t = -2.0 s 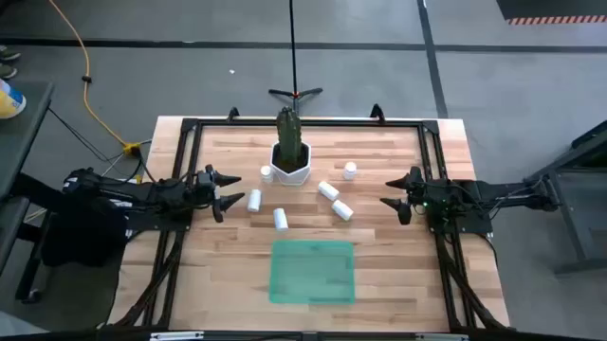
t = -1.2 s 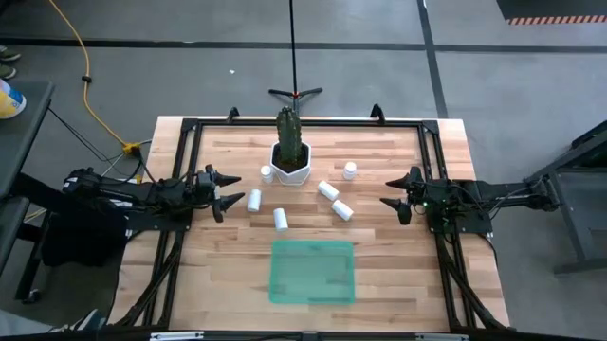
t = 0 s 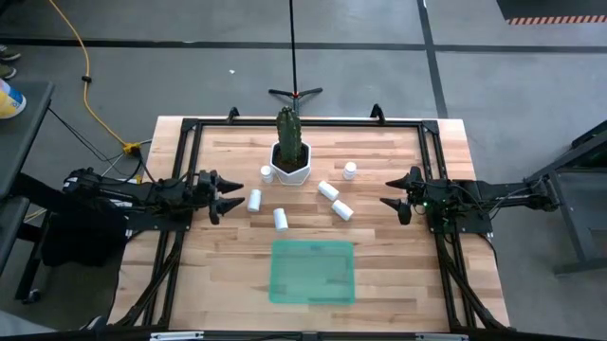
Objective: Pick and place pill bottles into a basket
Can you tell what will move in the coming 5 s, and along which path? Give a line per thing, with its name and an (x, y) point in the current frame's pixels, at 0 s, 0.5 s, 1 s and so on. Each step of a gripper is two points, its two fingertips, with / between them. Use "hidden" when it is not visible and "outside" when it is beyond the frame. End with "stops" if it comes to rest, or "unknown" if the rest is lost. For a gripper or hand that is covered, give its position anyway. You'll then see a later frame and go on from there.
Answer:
robot's right gripper: (380, 199)/(385, 185) (380, 198)/(385, 185) (379, 194)/(385, 183) (378, 189)/(382, 177) (383, 169)/(389, 161) (383, 169)/(389, 162) (381, 174)/(389, 163) (361, 183)/(372, 171) (341, 200)/(353, 189) (336, 210)/(349, 199) (337, 215)/(351, 205)

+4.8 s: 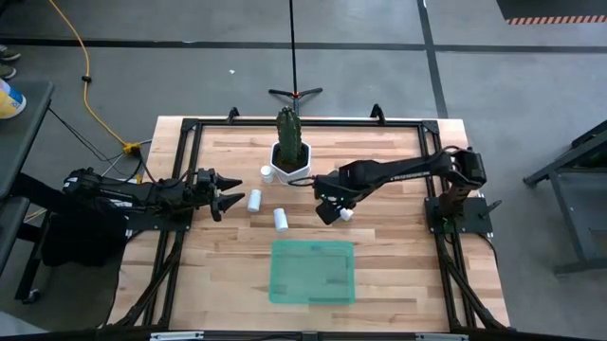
white pill bottle: (342, 210) (342, 210) (342, 210) (341, 210) (335, 207) (333, 205) stops
robot's right gripper: (334, 212)/(348, 202) (338, 218)/(351, 208) (339, 222)/(351, 211) (340, 219)/(352, 209) (330, 215)/(345, 209) (324, 208)/(340, 204) (327, 217)/(338, 206) (339, 227)/(348, 215) (315, 215)/(330, 211) (317, 200)/(333, 198) (317, 186)/(332, 185)

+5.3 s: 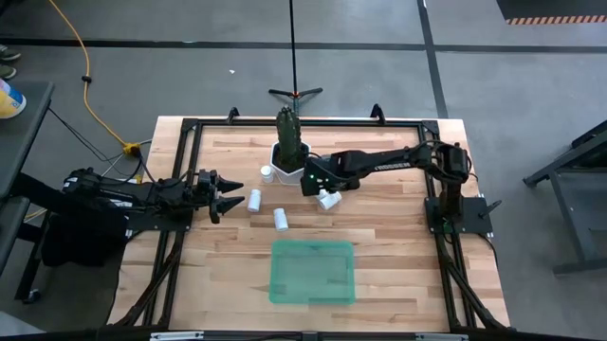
white pill bottle: (331, 200) (331, 206) (331, 213) (331, 220) (329, 222) (320, 223) (301, 219) (267, 189) (265, 155) (288, 141) (282, 145)
robot's left gripper: (243, 186)/(245, 199) (243, 186)/(245, 199) (243, 186)/(245, 199) (243, 186)/(245, 199) (244, 187)/(245, 201) (244, 187)/(244, 200) (243, 185)/(243, 198) (244, 186)/(243, 197) (238, 176)/(232, 186) (216, 158)/(205, 173) (235, 154)/(224, 176)
robot's right gripper: (315, 191)/(331, 189) (317, 210)/(332, 206) (323, 223)/(335, 214) (322, 228)/(333, 218) (323, 226)/(331, 217) (321, 226)/(325, 222) (296, 222)/(298, 218) (262, 185)/(263, 183) (268, 147)/(265, 147) (296, 138)/(289, 135) (289, 144)/(283, 140)

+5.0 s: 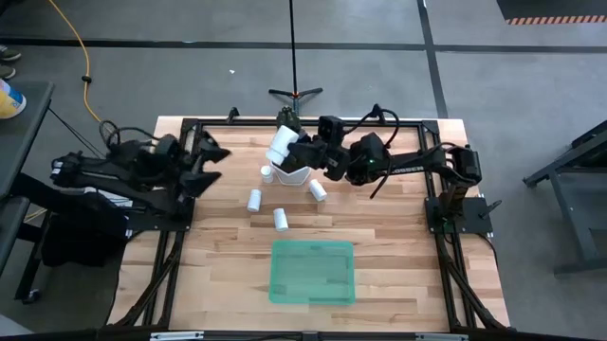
white pill bottle: (282, 145) (276, 160) (272, 172) (269, 174) (267, 173) (266, 174) (266, 174) (265, 193) (265, 212) (265, 230) (277, 234)
robot's left gripper: (235, 154)/(224, 176) (275, 172)/(269, 196) (276, 169)/(272, 190) (279, 172)/(275, 190) (278, 168)/(277, 181) (277, 172)/(277, 182) (276, 173)/(277, 184) (273, 189)/(272, 200) (255, 211)/(256, 220) (260, 236)/(263, 245) (270, 239)/(273, 249)
robot's right gripper: (289, 144)/(283, 140) (284, 160)/(277, 157) (275, 173)/(269, 169) (271, 176)/(266, 173) (269, 177)/(265, 173) (269, 178)/(265, 174) (274, 177)/(266, 171) (287, 158)/(271, 146) (282, 156)/(272, 146) (298, 140)/(299, 128) (337, 123)/(346, 106)

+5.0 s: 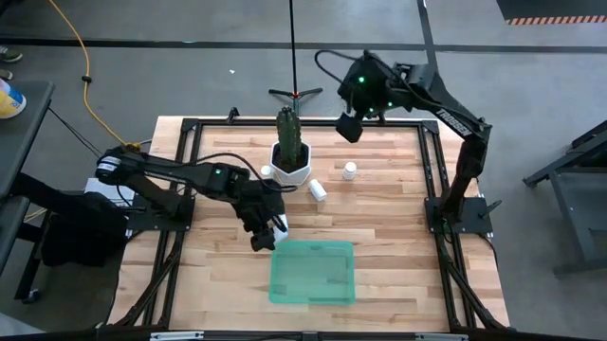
white pill bottle: (277, 234) (284, 234) (281, 238) (280, 241) (280, 243) (285, 254) (288, 262) (290, 277) (297, 284) stops
robot's left gripper: (270, 239)/(273, 249) (273, 233)/(277, 245) (274, 236)/(279, 248) (271, 235)/(275, 248) (271, 240)/(275, 253) (276, 253)/(279, 266) (277, 252)/(281, 271) (280, 247)/(283, 261) (298, 218)/(299, 223) (285, 165)/(288, 171) (262, 125)/(264, 129)
robot's right gripper: (337, 123)/(346, 106) (346, 136)/(356, 120) (353, 131)/(365, 115) (351, 139)/(362, 124) (351, 140)/(361, 124) (350, 139)/(361, 124) (350, 140)/(361, 124) (350, 140)/(361, 124) (352, 141)/(361, 124) (350, 145)/(360, 129) (342, 163)/(351, 146)

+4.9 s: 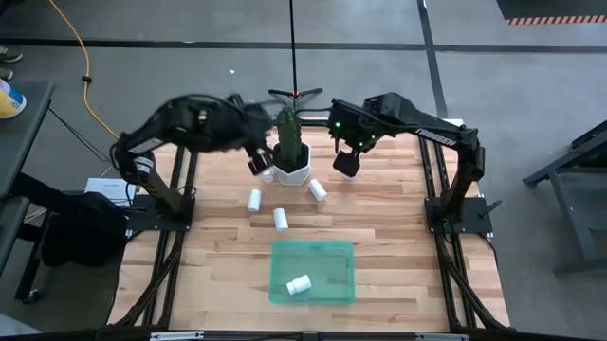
white pill bottle: (318, 190) (318, 190) (318, 190) (318, 190) (318, 190) (318, 190) (318, 190) (317, 190) (309, 195) (294, 206) (288, 210)
white pill bottle: (281, 220) (281, 220) (281, 220) (281, 220) (281, 220) (281, 220) (281, 220) (281, 220) (279, 220) (276, 220) (269, 222)
white pill bottle: (350, 171) (350, 171) hidden hidden (350, 171) (350, 171) (350, 171) (350, 171) (353, 173) (360, 176) (364, 178)
robot's left gripper: (266, 129)/(269, 134) (252, 114)/(253, 117) (247, 111)/(249, 120) (234, 103)/(237, 127) (228, 108)/(231, 130) stops
robot's right gripper: (344, 161)/(353, 144) (332, 184)/(341, 168) (314, 201)/(325, 189) (310, 202)/(319, 191) (313, 196)/(323, 185) (318, 195)/(327, 185) (313, 194)/(323, 184) (312, 196)/(322, 187) (314, 202)/(324, 193) (315, 203)/(323, 195) (325, 212)/(331, 204)

